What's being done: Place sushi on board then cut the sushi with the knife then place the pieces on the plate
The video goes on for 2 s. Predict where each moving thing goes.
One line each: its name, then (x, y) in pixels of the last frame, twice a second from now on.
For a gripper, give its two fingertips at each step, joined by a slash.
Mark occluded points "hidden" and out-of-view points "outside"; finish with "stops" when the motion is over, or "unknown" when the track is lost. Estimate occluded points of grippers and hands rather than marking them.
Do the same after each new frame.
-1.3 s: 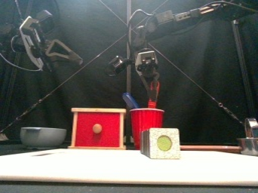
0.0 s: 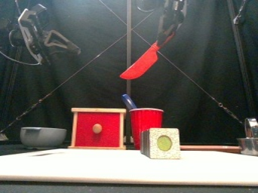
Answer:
red plastic knife: (145, 62) (142, 66) (139, 71) (138, 74) (138, 76)
left gripper: (80, 51)/(79, 54) (90, 53)/(90, 62) (101, 54)/(101, 70) (112, 72)/(110, 86) (118, 83)/(116, 93)
right gripper: (160, 46)/(158, 44) (161, 54)/(161, 53) (162, 61)/(164, 62) (163, 64)/(165, 66) (163, 65)/(165, 67)

